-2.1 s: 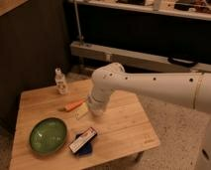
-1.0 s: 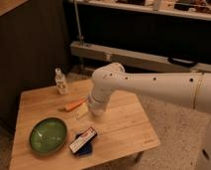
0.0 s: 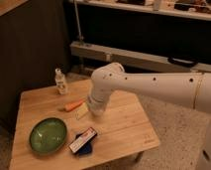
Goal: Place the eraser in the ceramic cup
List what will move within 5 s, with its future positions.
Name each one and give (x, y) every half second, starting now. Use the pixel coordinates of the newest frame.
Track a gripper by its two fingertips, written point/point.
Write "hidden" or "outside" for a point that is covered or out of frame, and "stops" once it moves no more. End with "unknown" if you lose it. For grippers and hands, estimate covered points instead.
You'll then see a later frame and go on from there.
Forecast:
robot's right gripper: (78, 117)/(100, 109) (72, 130)/(88, 110) (72, 139)/(81, 114) (74, 141)/(76, 114) (79, 140)/(73, 111) (80, 135)/(72, 107) (81, 138)/(69, 112) (78, 150)/(66, 125) (80, 153)/(69, 128) (79, 155)/(68, 131) (81, 156)/(70, 133)

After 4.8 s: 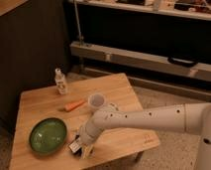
robot's right gripper: (80, 156)/(69, 132) (80, 157)/(69, 134) (79, 158)/(69, 138) (78, 157)/(69, 140) (77, 152)/(70, 137) (76, 150)/(71, 140) (81, 156)/(70, 136) (82, 157)/(70, 134) (81, 157)/(70, 135) (75, 151)/(70, 141) (75, 149)/(72, 142)

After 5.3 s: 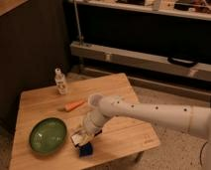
whiteboard eraser with white label: (86, 135) (87, 118) (88, 101) (88, 88) (87, 91) (88, 95) (89, 99) (89, 99) (89, 100) (89, 100) (91, 100)
robot's right gripper: (78, 139)/(75, 132) (86, 113)/(84, 106) (88, 89)/(88, 82) (80, 88)/(81, 80) (80, 91)/(80, 84) (82, 96)/(83, 89) (83, 98)/(84, 91) (83, 98)/(84, 91) (82, 99)/(83, 92) (83, 107)/(85, 87) (83, 109)/(85, 85)

